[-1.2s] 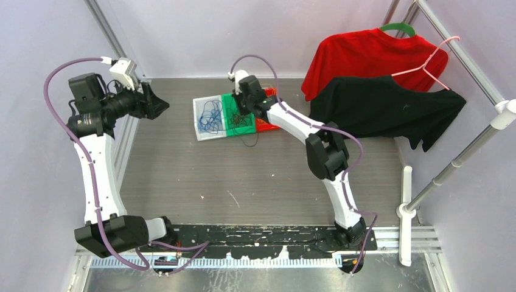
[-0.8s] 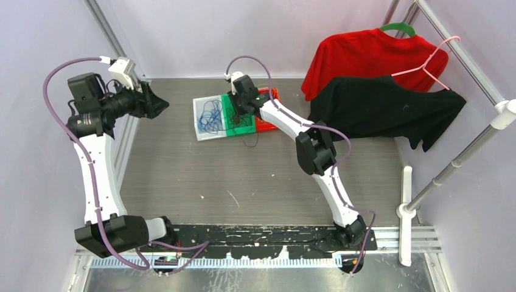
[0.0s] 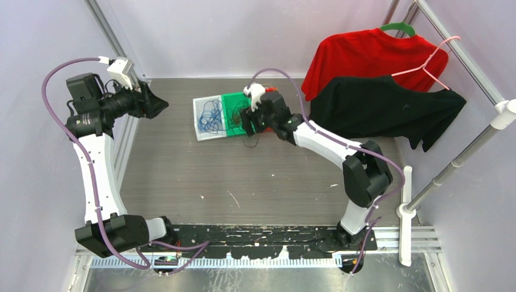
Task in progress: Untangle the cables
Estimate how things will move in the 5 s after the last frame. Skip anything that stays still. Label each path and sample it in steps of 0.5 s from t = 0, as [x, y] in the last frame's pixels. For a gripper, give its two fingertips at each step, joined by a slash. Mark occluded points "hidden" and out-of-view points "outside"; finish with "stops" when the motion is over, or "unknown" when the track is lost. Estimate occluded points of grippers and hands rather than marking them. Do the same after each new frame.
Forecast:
robot's right gripper: [242, 127]/[255, 119] [246, 149]/[249, 146] [240, 121]/[240, 121] [238, 117]/[238, 117] [242, 124]/[251, 119] [247, 134]/[256, 133] [248, 137]/[254, 137] [248, 134]/[248, 134] [246, 125]/[246, 125] [240, 112]/[240, 112] [235, 120]/[239, 119]

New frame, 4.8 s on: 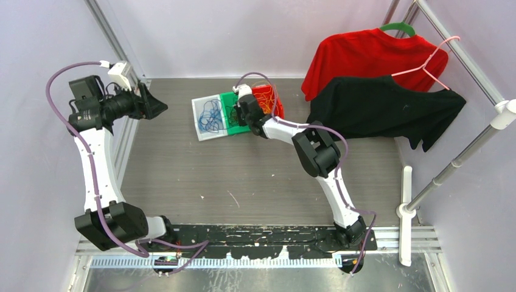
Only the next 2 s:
robot's left gripper: [152, 103]/[166, 105] [150, 106]/[169, 108] [158, 127]/[176, 128] [172, 145]/[190, 144] [181, 149]/[201, 152]
robot's right gripper: [239, 117]/[239, 117] [233, 115]/[243, 110] [264, 109]/[288, 105] [347, 139]/[368, 153] [337, 145]/[357, 153]

